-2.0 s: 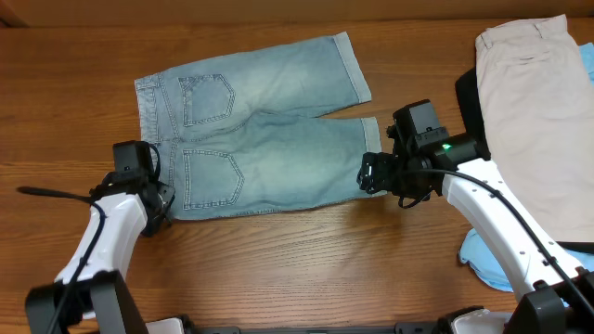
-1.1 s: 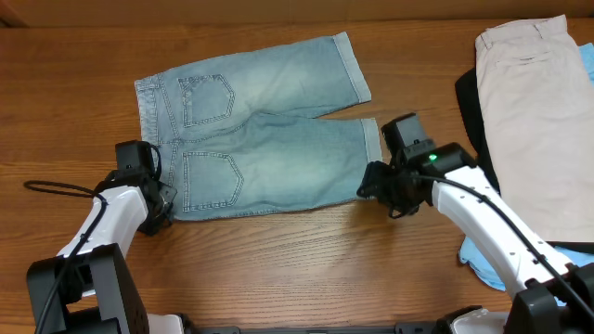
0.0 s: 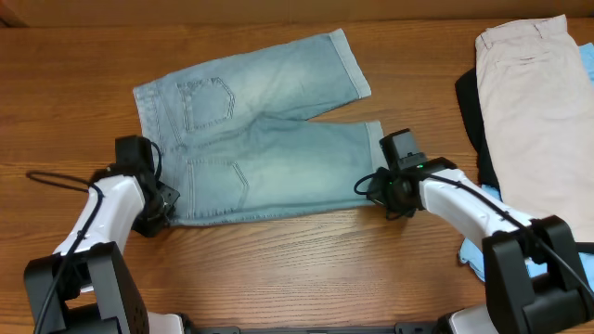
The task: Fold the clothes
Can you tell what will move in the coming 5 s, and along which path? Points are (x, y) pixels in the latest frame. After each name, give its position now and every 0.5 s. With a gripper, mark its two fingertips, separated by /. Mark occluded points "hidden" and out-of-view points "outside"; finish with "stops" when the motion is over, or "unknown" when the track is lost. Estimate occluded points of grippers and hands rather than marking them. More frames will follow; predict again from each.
light blue denim shorts: (252, 137) (253, 143) (253, 148) (250, 141) (246, 135) (243, 129) (243, 129) (243, 129) (248, 135) (255, 141) (262, 148)
robot's left gripper: (160, 220)/(161, 219) (144, 209)/(146, 208) (139, 225)/(140, 224) (135, 172)/(136, 171) (121, 153)/(133, 126) (110, 140)/(140, 105) (116, 141)/(154, 113) (132, 152)/(169, 127) (136, 168)/(174, 144) (143, 166)/(184, 149) (151, 155)/(193, 146)
robot's right gripper: (381, 198)/(382, 198) (407, 190)/(407, 190) (397, 151)/(398, 152) (370, 93)/(371, 93) (344, 59)/(363, 62) (345, 80)/(381, 86) (333, 100)/(369, 88) (323, 107)/(357, 87) (337, 138)/(373, 127) (342, 164)/(381, 160) (364, 135)/(401, 138)

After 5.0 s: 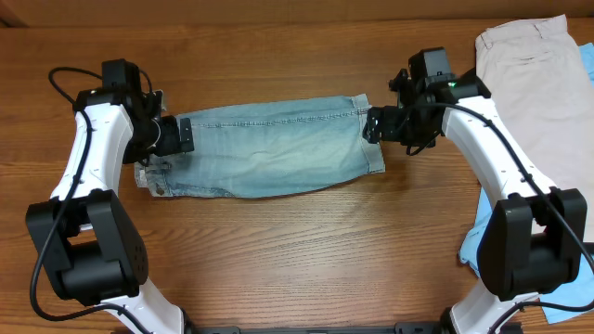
light blue denim shorts: (262, 148) (262, 148) (262, 148) (262, 148) (262, 148) (262, 148) (262, 148) (259, 147) (251, 144) (264, 136) (299, 141)
robot's left gripper: (151, 155)/(193, 146) (148, 156)/(190, 148) (148, 153)/(189, 143) (143, 151)/(183, 140) (142, 147)/(184, 140) (133, 165)/(171, 156) (153, 164)/(181, 157) (170, 161)/(172, 161) (149, 128)/(151, 127) (204, 102)/(205, 102) (292, 107)/(303, 110)
robot's right gripper: (364, 135)/(401, 138) (363, 145)/(396, 147) (366, 137)/(384, 137) (359, 127)/(359, 127) (364, 141)/(364, 141) (363, 142)/(365, 142) (363, 143)/(365, 143) (363, 145)/(365, 145) (353, 153)/(355, 153) (351, 153)/(352, 153) (371, 97)/(375, 98)

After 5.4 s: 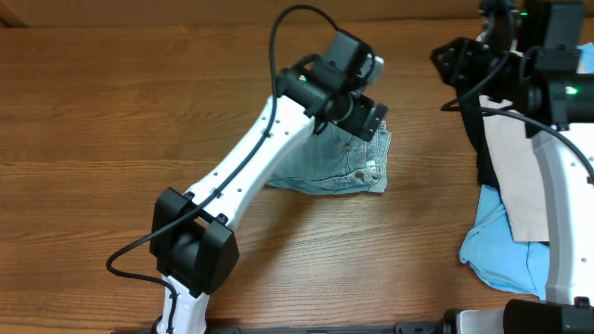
light blue denim shorts: (328, 147) (328, 147) (328, 147) (328, 147) (329, 142) (260, 109) (190, 76) (95, 53) (63, 52) (82, 71) (81, 65)
robot's left gripper: (335, 100)/(376, 120) (305, 126)/(337, 156) (307, 161)/(325, 196) (301, 166)/(317, 201) (306, 174)/(307, 176) (269, 154)/(271, 155) (187, 80)/(190, 80) (54, 48)/(58, 47) (31, 23)/(34, 22) (72, 61)/(75, 60) (94, 67)/(97, 68)
robot's right gripper: (434, 57)/(442, 59) (434, 65)/(455, 72) (436, 70)/(461, 78) (434, 71)/(459, 80) (431, 73)/(456, 82) (429, 72)/(459, 82) (429, 71)/(459, 81) (429, 67)/(460, 77) (428, 66)/(461, 77) (424, 69)/(456, 80) (421, 72)/(452, 84)

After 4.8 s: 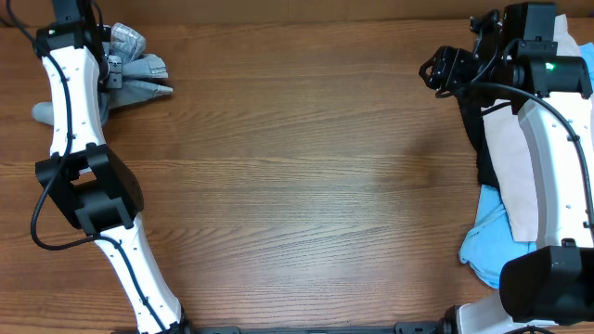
light blue denim shorts: (100, 81) (52, 41) (40, 32) (71, 51) (88, 91) (87, 108) (87, 108) (86, 105) (86, 94) (87, 87) (87, 87)
robot's left gripper: (100, 84)/(103, 84) (34, 17)/(37, 17) (8, 5)/(11, 5) (35, 24)/(37, 23) (91, 98)/(95, 98) (105, 114)/(142, 120) (111, 104)/(144, 107) (128, 113)/(152, 116) (118, 85)/(151, 82) (114, 51)/(156, 46) (70, 92)/(114, 77)

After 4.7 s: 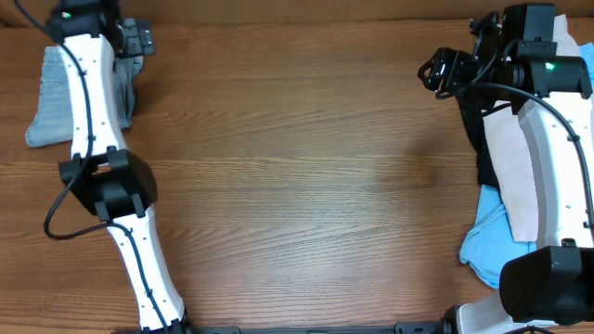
light blue denim shorts: (87, 87) (87, 87) (87, 87) (92, 80) (90, 76) stops
robot's left gripper: (97, 54)/(143, 46) (51, 115)/(93, 97) (66, 107)/(108, 100) (72, 88)/(114, 84) (65, 78)/(107, 75) (64, 78)/(109, 74) (5, 19)/(69, 5) (16, 26)/(76, 13) stops
robot's right gripper: (420, 74)/(453, 86) (419, 75)/(453, 88) (419, 76)/(453, 89) (419, 76)/(453, 89) (419, 76)/(453, 89) (418, 61)/(459, 75) (449, 60)/(500, 71) (449, 67)/(497, 77) (473, 72)/(533, 78) (445, 149)/(496, 148) (426, 185)/(472, 182)

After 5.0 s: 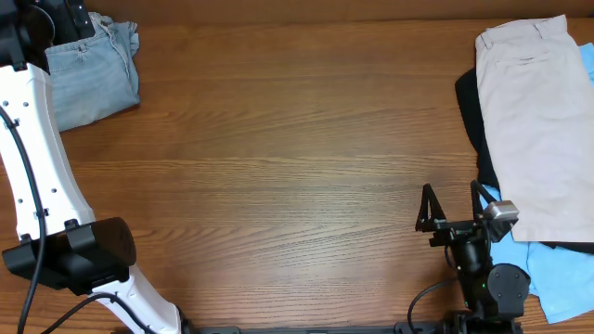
robot's left gripper: (16, 26)/(76, 13) (16, 26)/(76, 13) (16, 26)/(76, 13) (17, 29)/(78, 15) (26, 86)/(96, 72) (65, 190)/(129, 170) (125, 202)/(177, 192) (135, 210)/(183, 199) stops

